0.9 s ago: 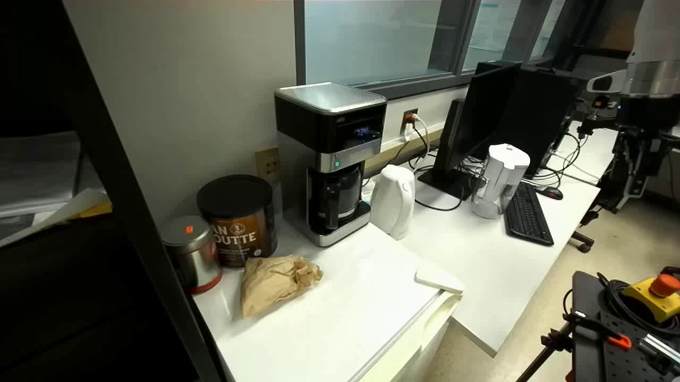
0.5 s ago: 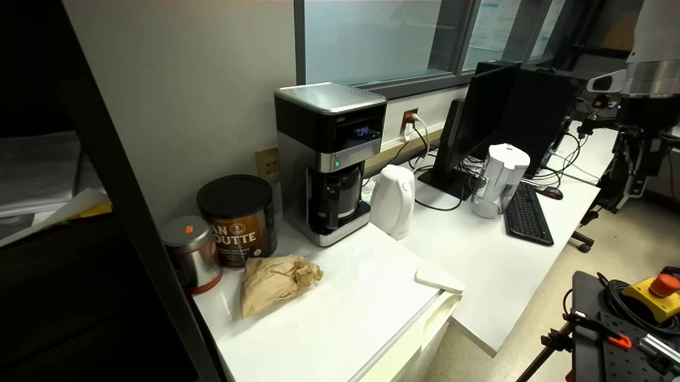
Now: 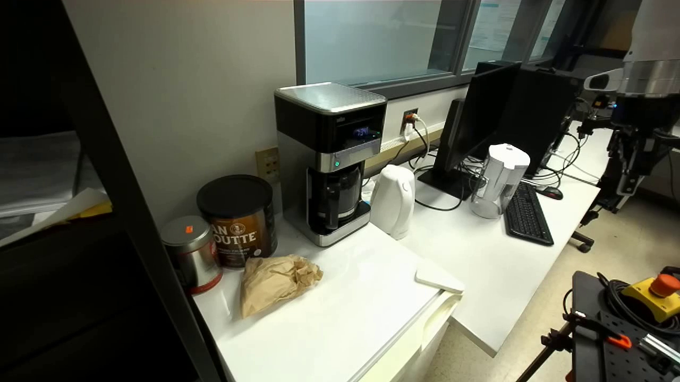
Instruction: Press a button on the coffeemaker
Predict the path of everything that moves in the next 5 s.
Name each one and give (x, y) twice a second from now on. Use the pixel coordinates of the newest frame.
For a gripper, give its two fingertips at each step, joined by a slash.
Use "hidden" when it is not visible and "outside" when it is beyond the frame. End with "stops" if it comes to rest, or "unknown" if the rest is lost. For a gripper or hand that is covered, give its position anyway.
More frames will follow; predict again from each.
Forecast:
gripper: (614, 177)/(625, 195) (569, 166)/(579, 189) (529, 160)/(532, 174) (497, 160)/(497, 161) (463, 150)/(463, 150) (434, 144)/(434, 145) (412, 143)/(412, 144) (395, 145)/(395, 145) (383, 143)/(383, 143) (378, 145)/(378, 145) (377, 145)/(377, 145)

